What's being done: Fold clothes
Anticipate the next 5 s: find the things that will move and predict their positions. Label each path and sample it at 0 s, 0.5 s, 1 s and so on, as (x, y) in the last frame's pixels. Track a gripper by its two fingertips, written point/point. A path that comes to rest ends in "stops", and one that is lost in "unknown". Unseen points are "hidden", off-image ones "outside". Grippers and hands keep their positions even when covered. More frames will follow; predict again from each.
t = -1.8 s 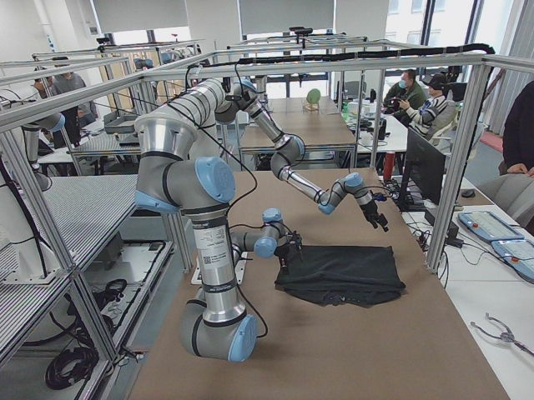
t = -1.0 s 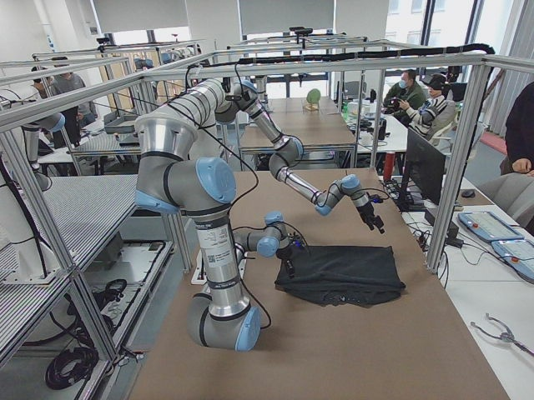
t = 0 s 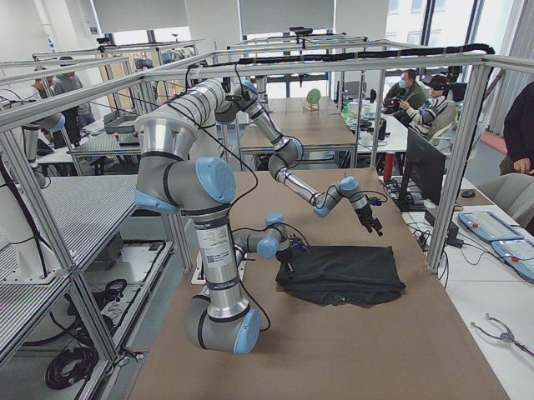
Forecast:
black T-shirt: (340, 274) (340, 276) (336, 278) (331, 281) stops
left gripper: (290, 275)/(293, 273) (285, 281)/(289, 279) (292, 287)/(295, 284) (300, 293)/(304, 290) (325, 299)/(329, 295) (351, 304)/(355, 300) (332, 298)/(337, 295) (312, 292)/(318, 290) (289, 295)/(296, 293) (266, 298)/(274, 297) (266, 300)/(273, 299)

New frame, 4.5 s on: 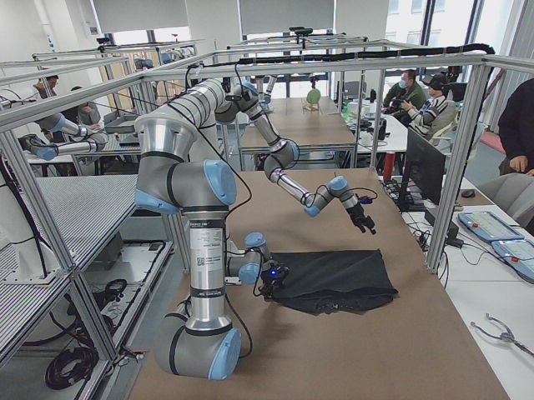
left gripper: (265, 298)/(273, 298) (266, 300)/(273, 299) (266, 301)/(273, 300) (266, 300)/(272, 299) (267, 294)/(271, 294) (266, 290)/(269, 290) (263, 287)/(266, 287) (262, 286)/(265, 286) stops
right gripper: (364, 233)/(375, 234) (364, 233)/(375, 234) (364, 233)/(375, 235) (364, 233)/(375, 235) (364, 233)/(375, 235) (344, 236)/(354, 238) (304, 242)/(312, 243) (283, 246)/(290, 247) (276, 249)/(283, 249) (270, 251)/(276, 252) (266, 245)/(272, 246)

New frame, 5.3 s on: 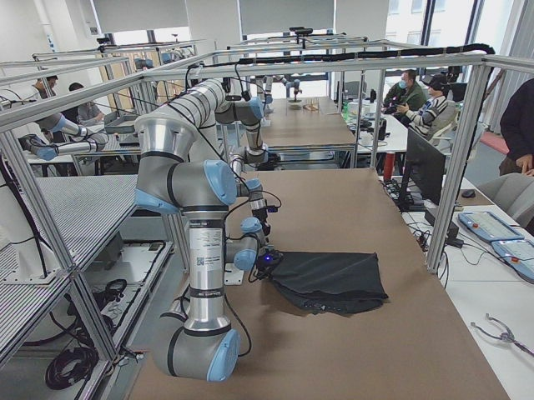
black T-shirt: (326, 280) (326, 280) (326, 280) (326, 280) (326, 280) (329, 279) (334, 278) (346, 279) (352, 280) (355, 281) (357, 282)
left gripper: (259, 279)/(263, 279) (261, 277)/(264, 277) (262, 274)/(265, 274) (262, 275)/(266, 275) (263, 275)/(266, 275) (278, 271)/(281, 271) (300, 266)/(304, 266) (341, 276)/(344, 276) (359, 281)/(363, 281) (366, 283)/(369, 283) (372, 285)/(376, 285)
right gripper: (264, 241)/(269, 242) (268, 244)/(273, 245) (271, 247)/(277, 248) (270, 247)/(275, 248) (270, 248)/(273, 249) (288, 237)/(291, 238) (315, 223)/(318, 223) (352, 236)/(355, 236) (369, 241)/(372, 241) (374, 242)/(376, 241) (379, 242)/(381, 242)

